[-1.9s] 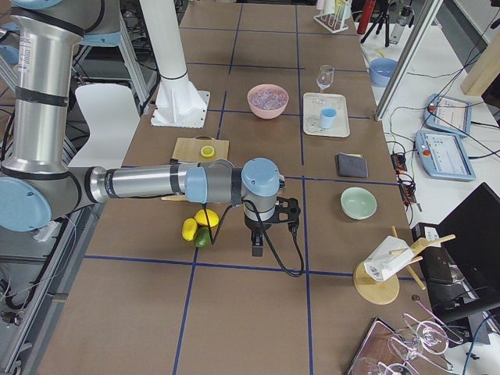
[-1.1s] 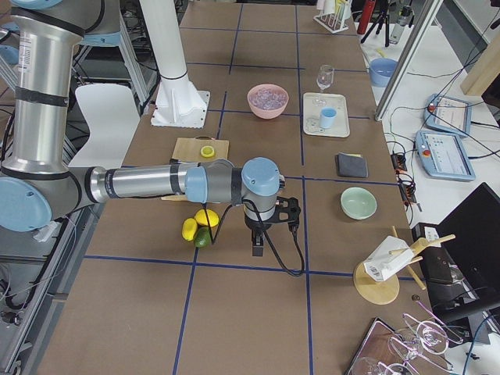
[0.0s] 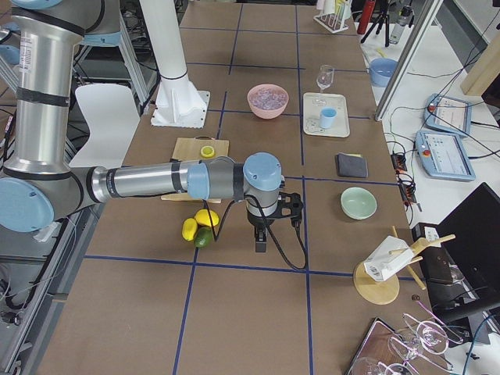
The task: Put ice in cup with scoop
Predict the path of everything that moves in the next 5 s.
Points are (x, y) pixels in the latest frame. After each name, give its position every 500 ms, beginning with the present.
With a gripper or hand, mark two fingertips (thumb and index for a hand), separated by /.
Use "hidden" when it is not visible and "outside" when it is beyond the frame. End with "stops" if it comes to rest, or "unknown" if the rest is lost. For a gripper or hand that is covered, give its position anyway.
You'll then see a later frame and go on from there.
robot's left gripper: outside outside outside (311, 1)/(302, 7) (304, 30)/(291, 34) (288, 59)/(272, 59) (277, 83)/(261, 82) (276, 91)/(260, 90) stops
robot's right gripper: (261, 221)/(261, 247) (261, 220)/(261, 247) (262, 218)/(263, 245) (262, 218)/(263, 244) (263, 216)/(264, 242) (263, 211)/(267, 236) (263, 205)/(266, 230) (263, 186)/(264, 209) (253, 176)/(252, 197) (242, 164)/(238, 182) (242, 164)/(239, 180)

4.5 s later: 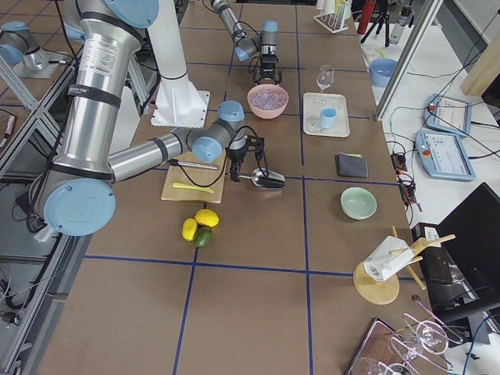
metal scoop: (265, 179) (265, 179) (265, 179) (265, 176) (264, 166) (264, 156) (263, 140) (261, 122) (259, 107) (257, 98) (255, 93)
robot's right gripper: (241, 163)/(238, 181) (242, 165)/(239, 180) (239, 169)/(236, 181) (237, 175)/(236, 179) (236, 169)/(236, 173) (238, 163)/(240, 167) (241, 158)/(244, 161) (246, 133)/(250, 135) (244, 110)/(248, 112) (240, 97)/(244, 99) (242, 88)/(246, 90)

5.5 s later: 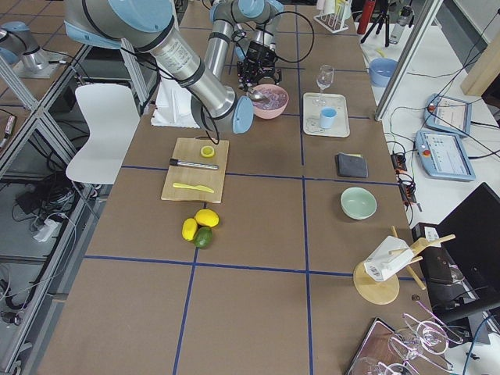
metal scoop: (255, 95) (258, 94) (260, 94) (260, 94) (260, 96) (260, 98) (260, 100) (262, 101) stops
robot's right gripper: (240, 90)/(244, 92) (243, 89)/(246, 91) (246, 88)/(249, 89) (245, 87)/(249, 89) (244, 88)/(248, 89) (243, 90)/(246, 91) (246, 93)/(250, 94) (250, 97)/(253, 98) (250, 102)/(254, 103) (248, 108)/(252, 109) (248, 110)/(251, 111)

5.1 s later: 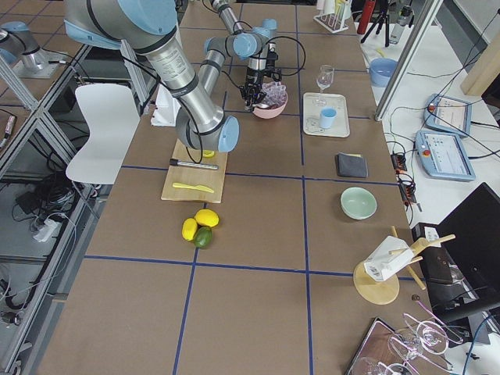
metal scoop: (263, 104) (264, 103) (264, 102) (264, 100) (265, 97) (268, 95) (272, 94) (282, 98) (295, 99) (307, 99) (308, 100)
clear ice cube: (284, 91) (289, 95) (294, 100) (295, 101) (295, 101) (295, 101) (295, 101) (295, 101) hidden hidden hidden
robot's right gripper: (248, 110)/(251, 111) (248, 110)/(251, 111) (247, 112)/(250, 113) (247, 109)/(251, 111) (247, 107)/(251, 109) (249, 107)/(252, 109) (253, 103)/(256, 106) (260, 104)/(262, 107) (272, 101)/(274, 104) (284, 102)/(286, 105) (288, 104)/(290, 106)

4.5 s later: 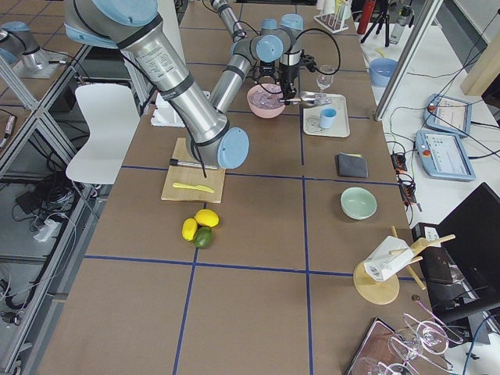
metal scoop: (309, 99) (308, 100) (308, 100) (309, 100) (313, 98) (316, 97) (319, 96) (321, 95) (316, 104) (304, 122) (292, 139)
human hand: outside outside outside outside outside outside outside (70, 213)/(78, 216) (77, 211)/(85, 212) (89, 208)/(97, 205) (101, 205)/(108, 198)
robot's right gripper: (285, 102)/(287, 105) (288, 104)/(290, 106) (287, 103)/(290, 105) (288, 100)/(291, 101) (295, 96)/(298, 97) (299, 94)/(302, 96) (299, 94)/(302, 95) (300, 91)/(304, 93) (297, 97)/(299, 100) (275, 115)/(276, 118) (263, 133)/(263, 137)

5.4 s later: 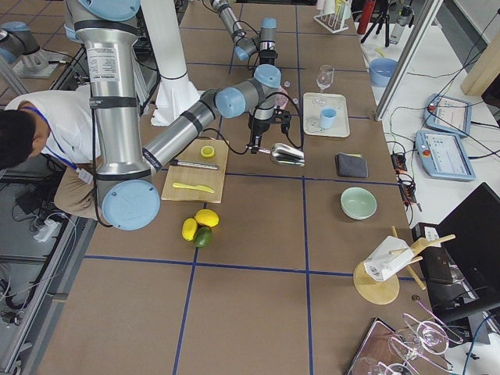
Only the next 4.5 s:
metal scoop: (284, 154) (276, 164) (270, 170) (265, 176) stops
robot's left gripper: (276, 88)/(259, 88) (276, 89)/(259, 88) (275, 89)/(259, 88) (276, 89)/(259, 88) (276, 89)/(259, 88) (276, 89)/(259, 88) (276, 88)/(259, 88) (280, 85)/(264, 85) (291, 74)/(275, 76) (307, 48)/(292, 50)
robot's right gripper: (254, 149)/(254, 153) (245, 162)/(245, 166) (239, 169)/(239, 173) (236, 173)/(236, 176) (235, 174)/(235, 177) (236, 168)/(234, 178) (249, 158)/(247, 175) (270, 176)/(273, 195) (271, 221)/(279, 246) (259, 238)/(266, 266)

